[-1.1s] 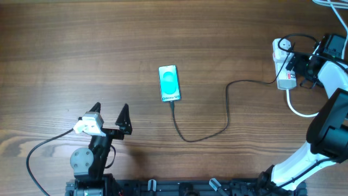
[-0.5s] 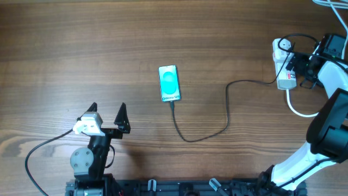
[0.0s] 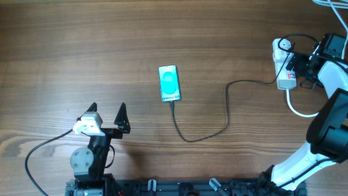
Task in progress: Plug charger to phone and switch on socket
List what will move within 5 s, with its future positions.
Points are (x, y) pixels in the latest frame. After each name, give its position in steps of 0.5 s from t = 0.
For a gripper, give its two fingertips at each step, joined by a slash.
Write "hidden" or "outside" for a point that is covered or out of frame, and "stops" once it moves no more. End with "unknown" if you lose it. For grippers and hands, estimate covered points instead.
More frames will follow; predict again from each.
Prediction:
robot's right gripper: (292, 65)/(316, 76) (292, 65)/(316, 76) (319, 39)/(347, 53) (332, 24)/outside (282, 38)/(316, 45) (248, 82)/(275, 86) (236, 98)/(261, 100) (234, 104)/(258, 107) (234, 109)/(258, 110) (237, 112)/(261, 113) (246, 101)/(273, 99)

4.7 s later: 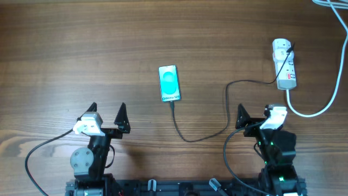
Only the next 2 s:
robot's right gripper: (240, 105)/(265, 106) (246, 101)/(273, 99) stops

